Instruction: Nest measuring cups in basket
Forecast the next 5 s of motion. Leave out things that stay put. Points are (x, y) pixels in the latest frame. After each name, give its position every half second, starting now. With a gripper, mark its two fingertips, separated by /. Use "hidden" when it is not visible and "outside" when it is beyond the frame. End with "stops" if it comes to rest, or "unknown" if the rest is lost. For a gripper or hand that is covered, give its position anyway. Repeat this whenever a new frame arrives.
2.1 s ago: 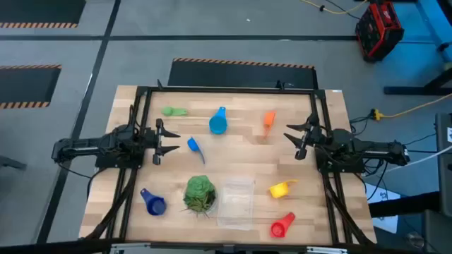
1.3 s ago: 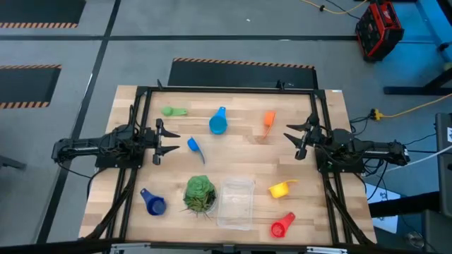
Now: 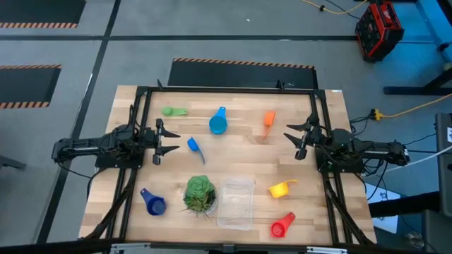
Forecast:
robot's right gripper: (285, 133)/(287, 125) (285, 132)/(288, 124) (296, 130)/(297, 122) (293, 144)/(290, 136) (290, 162)/(286, 155) (280, 171)/(277, 165) (274, 179)/(272, 174) (273, 183)/(271, 177) (274, 187)/(272, 182) (277, 193)/(275, 188) (278, 194)/(277, 192)

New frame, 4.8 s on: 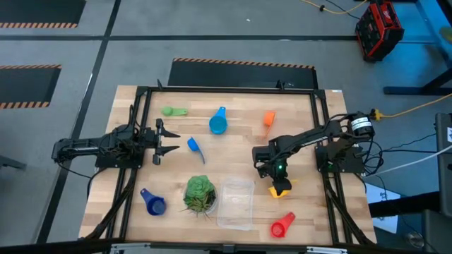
yellow measuring cup: (281, 189) (275, 184) (270, 179) (262, 157) (251, 139) (237, 125) (224, 111) (220, 111) (219, 114) stops
robot's right gripper: (278, 195)/(277, 191) (277, 192)/(276, 192) (272, 187)/(272, 186) (261, 166)/(261, 165) (248, 142)/(247, 142) (235, 125)/(235, 124) (226, 119)/(226, 119) (222, 122)/(221, 122) (221, 126)/(221, 125) stops

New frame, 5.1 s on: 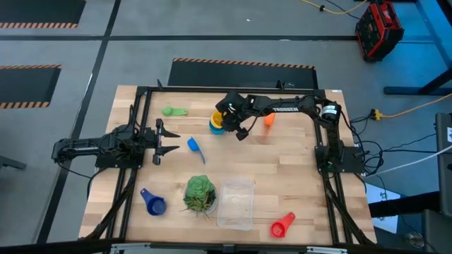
robot's left gripper: (181, 138)/(180, 147) (181, 138)/(180, 147) (181, 138)/(180, 147) (181, 138)/(180, 147) (181, 137)/(180, 147) (181, 137)/(180, 147) (180, 136)/(180, 146) (178, 128)/(178, 138) (180, 131)/(179, 140) (185, 151)/(184, 159) (167, 184)/(167, 191)
robot's right gripper: (222, 128)/(221, 127) (222, 128)/(220, 125) (223, 129)/(220, 125) (223, 129)/(220, 124) (228, 128)/(225, 123) (254, 124)/(253, 117) (278, 118)/(278, 112) (283, 118)/(283, 112) (276, 125)/(276, 120) (276, 129)/(276, 124) (275, 129)/(275, 123)

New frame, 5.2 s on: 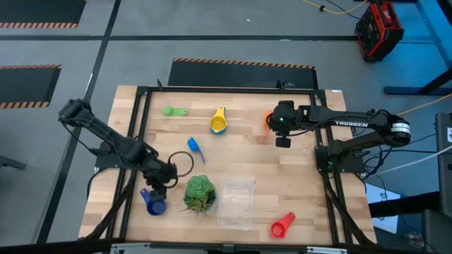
navy blue measuring cup: (154, 203) (154, 203) (154, 203) (154, 203) (154, 203) hidden hidden (157, 199) (162, 182) (172, 157) (187, 133)
robot's left gripper: (163, 190)/(164, 197) (145, 200)/(152, 206) (142, 203)/(152, 204) (142, 205)/(151, 206) (144, 207)/(153, 208) (148, 205)/(154, 206) (153, 203)/(154, 203) (152, 201)/(152, 201) (156, 182)/(156, 182) (168, 155)/(168, 155) (181, 129)/(181, 129)

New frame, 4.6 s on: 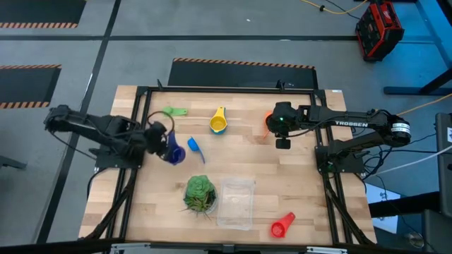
navy blue measuring cup: (174, 152) (190, 129) (205, 107) (217, 105) (220, 112) (219, 117) (219, 119) stops
robot's left gripper: (171, 150)/(171, 150) (185, 124)/(185, 124) (201, 103)/(201, 103) (216, 98)/(216, 98) (217, 111)/(217, 111) (214, 114)/(214, 114) (214, 115)/(214, 115) (214, 118)/(214, 119) (215, 117)/(216, 118) (214, 115)/(216, 119) (214, 113)/(217, 116)

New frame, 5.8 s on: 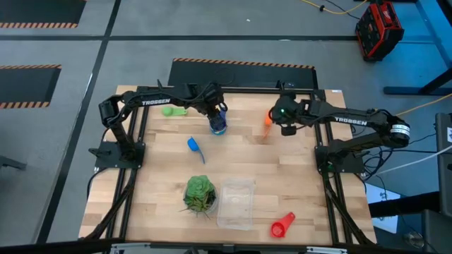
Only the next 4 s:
orange measuring cup: (269, 121) (269, 121) (269, 121) (266, 121) (260, 120) stops
robot's right gripper: (280, 114)/(280, 108) (279, 115)/(279, 110) (276, 117)/(275, 111) (273, 115)/(272, 110) (266, 112)/(266, 106) (265, 110)/(265, 105) (265, 108)/(268, 104) (264, 111)/(267, 108) (264, 114)/(266, 112)

